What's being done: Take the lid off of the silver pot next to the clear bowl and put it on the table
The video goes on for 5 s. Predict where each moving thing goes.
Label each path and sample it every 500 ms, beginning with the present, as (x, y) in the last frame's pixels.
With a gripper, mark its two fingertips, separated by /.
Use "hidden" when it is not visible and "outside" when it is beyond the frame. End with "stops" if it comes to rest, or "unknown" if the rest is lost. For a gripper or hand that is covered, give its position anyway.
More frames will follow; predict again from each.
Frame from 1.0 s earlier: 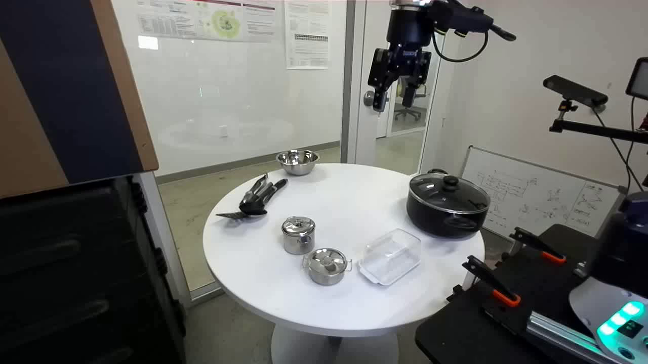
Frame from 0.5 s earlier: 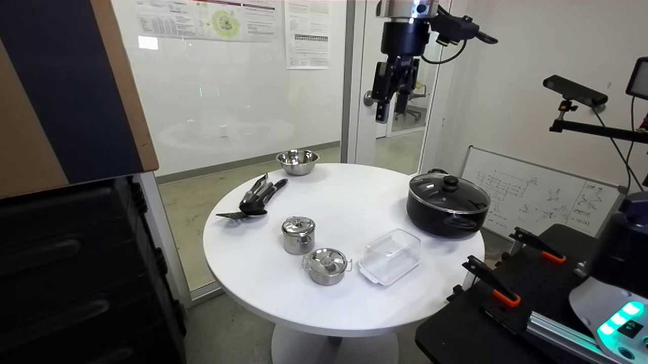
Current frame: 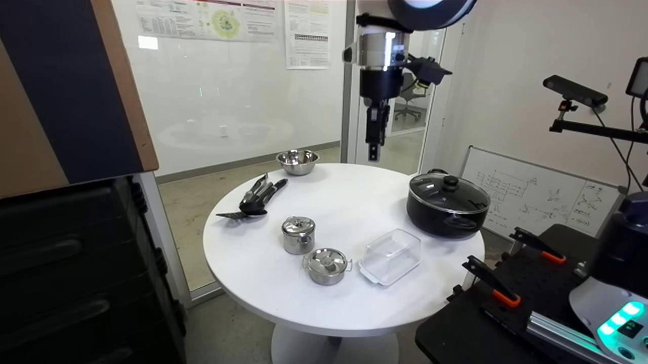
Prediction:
gripper: (378, 146)/(373, 161) (368, 172)/(372, 192) (367, 174)/(370, 194) (353, 212)/(362, 234) (340, 233)/(352, 255) (335, 233)/(346, 255) (335, 239)/(346, 260) (327, 242)/(337, 264) (322, 244)/(330, 264) (320, 248)/(327, 264) (319, 258)/(320, 263)

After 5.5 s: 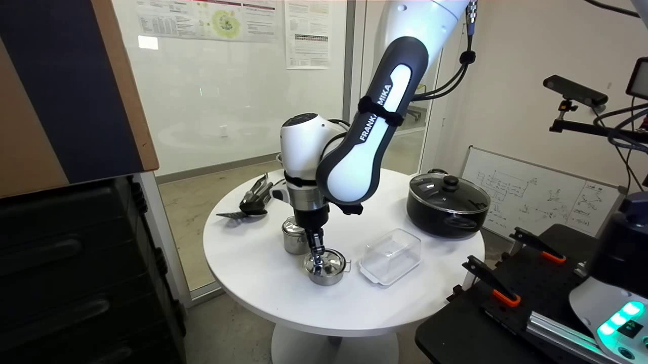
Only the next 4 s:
small silver pot lid: (324, 263) (320, 259) (323, 249) (333, 217) (348, 210) (350, 226) (344, 233) stops
gripper: (317, 261)/(317, 262) (313, 257)/(313, 258) (316, 247)/(316, 247) (326, 215)/(326, 215) (343, 208)/(342, 208) (346, 223)/(346, 224) (340, 231)/(339, 232) (328, 222)/(324, 232) (318, 213)/(314, 231)

